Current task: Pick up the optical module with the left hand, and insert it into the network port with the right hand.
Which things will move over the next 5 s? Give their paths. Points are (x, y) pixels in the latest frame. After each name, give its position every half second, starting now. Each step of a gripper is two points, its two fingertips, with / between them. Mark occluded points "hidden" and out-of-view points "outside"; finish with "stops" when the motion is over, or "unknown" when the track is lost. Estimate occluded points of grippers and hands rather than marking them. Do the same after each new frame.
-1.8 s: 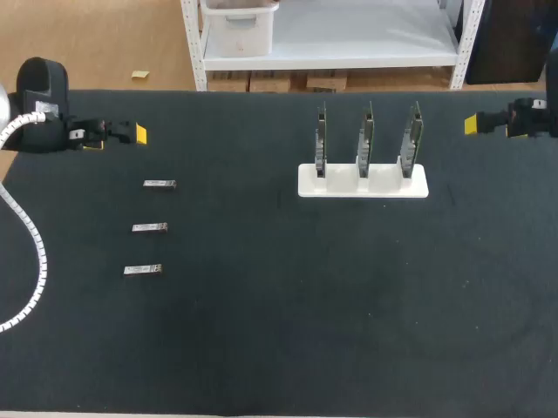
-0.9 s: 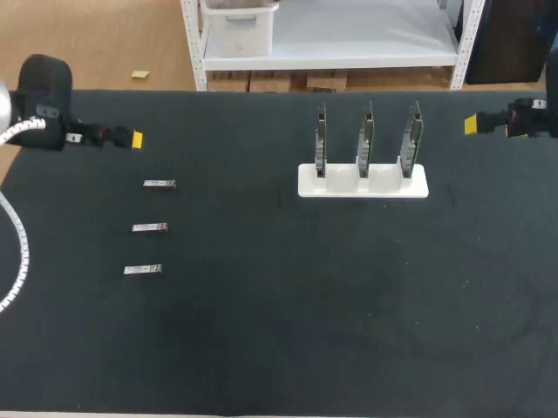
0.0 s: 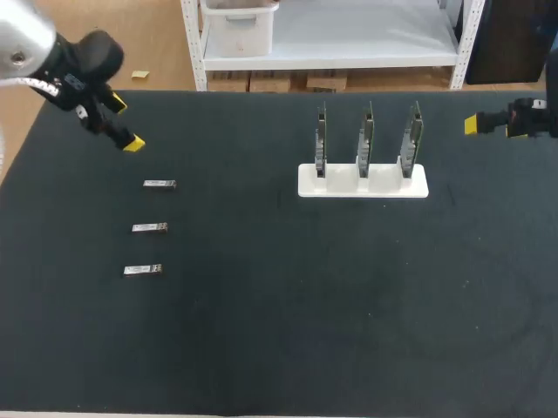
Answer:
silver optical module: (160, 185) (160, 185) (160, 185) (160, 185) (160, 185) (161, 185) (164, 158) (169, 98) (188, 45) (237, 32) (275, 42)
robot's left gripper: (121, 111)/(137, 145) (144, 136)/(145, 172) (147, 154)/(145, 189) (149, 167)/(146, 202) (149, 172)/(146, 207) (147, 180)/(146, 200) (146, 181)/(146, 186) (142, 114)/(144, 117) (183, 54)/(185, 57) (234, 49)/(234, 53) (284, 59)/(284, 64)

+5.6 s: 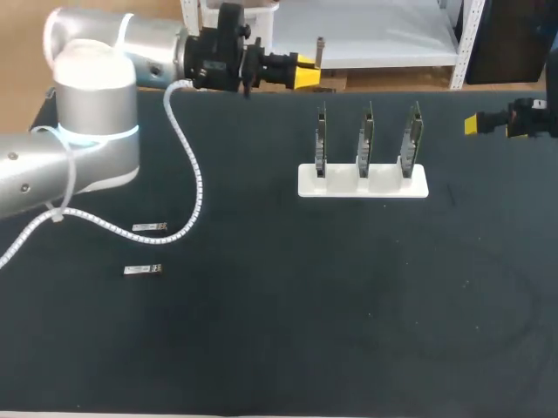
silver optical module: (319, 54) (323, 64) (324, 80) (327, 84) stops
robot's left gripper: (319, 72)/(319, 76) (323, 82)/(322, 86) (324, 96)/(324, 100) (327, 100)/(327, 104) stops
robot's right gripper: (469, 131)/(508, 134) (469, 131)/(508, 134) (469, 131)/(508, 134) (469, 131)/(508, 134) (469, 131)/(508, 134) (464, 116)/(501, 105) (419, 88)/(445, 60) (380, 94)/(390, 63) (355, 100)/(356, 72) (340, 97)/(341, 70) (327, 100)/(327, 71)

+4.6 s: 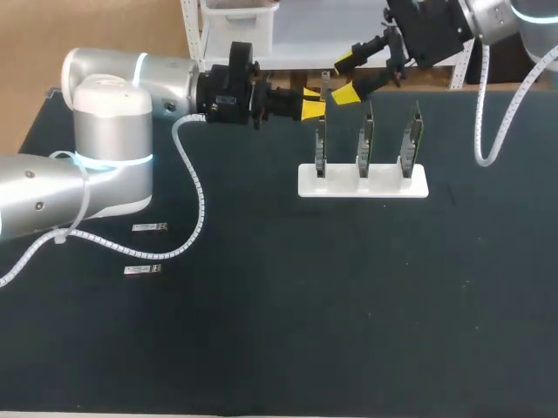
robot's left gripper: (324, 103)/(324, 107) (324, 103)/(324, 107) (324, 103)/(324, 107) (324, 103)/(324, 107) (325, 104)/(324, 108) (324, 98)/(324, 113) (322, 93)/(322, 125) (307, 106)/(308, 138) (308, 119)/(309, 150) stops
robot's right gripper: (337, 98)/(337, 71) (326, 100)/(325, 71) (322, 99)/(321, 71) (321, 96)/(321, 73) (322, 86)/(322, 82) (322, 87)/(322, 83) (323, 88)/(323, 83) (326, 89)/(326, 84) (329, 87)/(329, 83) stops

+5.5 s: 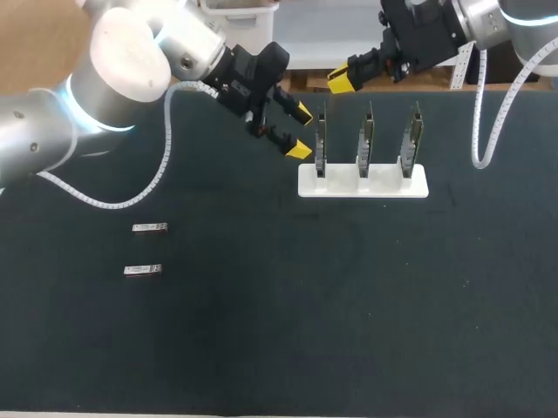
silver optical module: (335, 91) (336, 91) (334, 91) (329, 94) (326, 96) (323, 99) (323, 99) (323, 96) (323, 99) stops
robot's right gripper: (332, 88)/(332, 83) (333, 87)/(333, 83) (332, 88)/(333, 83) (328, 89)/(328, 85) (324, 92)/(324, 88) (321, 96)/(321, 92) (321, 96)/(321, 92) (320, 92)/(320, 87) (321, 95)/(321, 90) (322, 98)/(322, 93) (321, 99)/(321, 95)

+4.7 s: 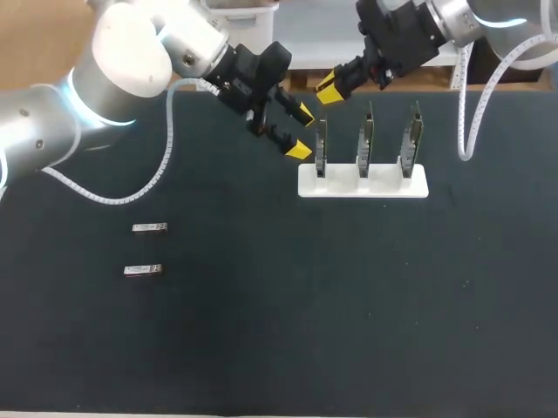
silver optical module: (323, 103) (323, 104) (323, 104) (323, 111) (322, 118) stops
robot's right gripper: (322, 99)/(321, 94) (320, 100)/(320, 91) (322, 102)/(321, 82) (320, 99)/(320, 99) (319, 105)/(319, 105) (318, 107)/(318, 107) (318, 109)/(318, 108) (318, 109)/(318, 109) (317, 90)/(317, 90) (356, 84)/(356, 84) (382, 97)/(382, 96)

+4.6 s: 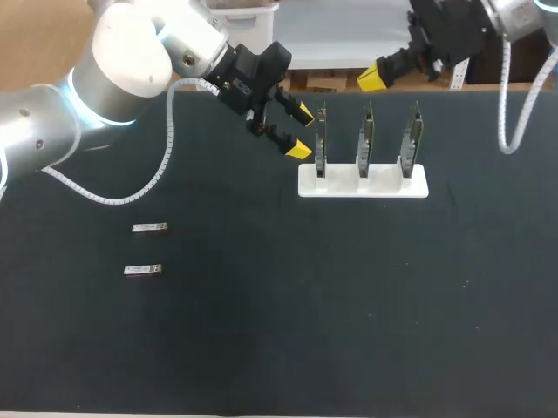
robot's left gripper: (310, 124)/(307, 154) (310, 124)/(307, 154) (310, 124)/(307, 154) (310, 124)/(307, 154) (310, 124)/(307, 154) (310, 124)/(307, 154) (302, 125)/(298, 156) (238, 142)/(234, 174) (177, 174)/(171, 211) (149, 200)/(142, 239) (139, 214)/(133, 253)
robot's right gripper: (362, 87)/(362, 86) (384, 98)/(384, 98) (388, 108)/(388, 108) (388, 113)/(388, 113) (389, 115)/(389, 114) (390, 123)/(387, 107) (391, 128)/(385, 102) stops

